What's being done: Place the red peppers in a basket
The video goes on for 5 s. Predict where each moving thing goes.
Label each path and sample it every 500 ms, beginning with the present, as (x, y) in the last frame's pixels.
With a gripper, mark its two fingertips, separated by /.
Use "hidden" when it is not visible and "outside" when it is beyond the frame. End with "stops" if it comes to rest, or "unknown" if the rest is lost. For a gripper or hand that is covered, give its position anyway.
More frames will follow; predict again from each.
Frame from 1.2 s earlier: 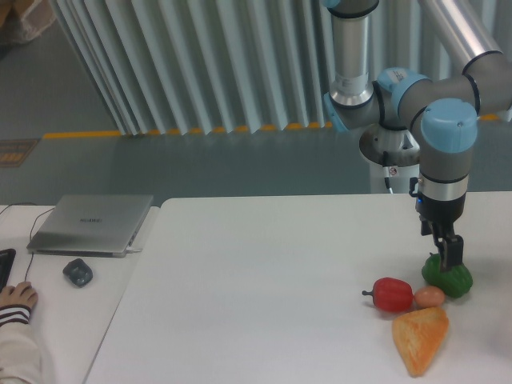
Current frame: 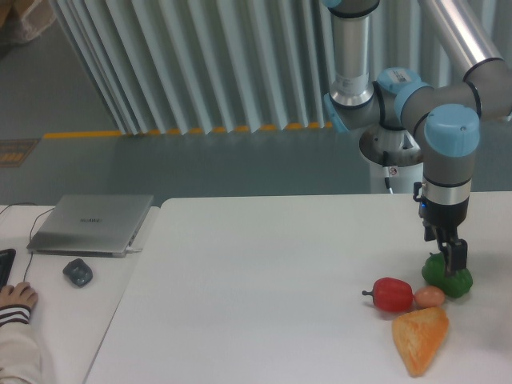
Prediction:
red bell pepper: (392, 294) (392, 294) (392, 294) (392, 294) (392, 294) (392, 294) (392, 295) (392, 296) (393, 294) (415, 285) (434, 278)
gripper: (449, 273)/(430, 241) (455, 278)/(429, 248) (429, 289)/(403, 258) (406, 296)/(386, 265) (399, 303)/(382, 270) (397, 306)/(380, 273) (398, 307)/(382, 274) (396, 305)/(384, 280) (397, 302)/(386, 281) (405, 292)/(391, 273) (462, 281)/(447, 262)

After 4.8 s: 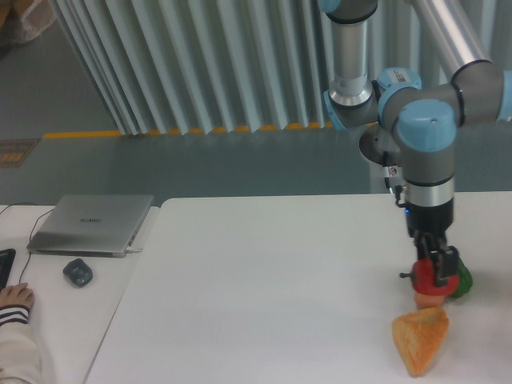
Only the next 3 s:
gripper: (437, 282)/(423, 263) outside outside outside outside outside (491, 284)/(468, 248)

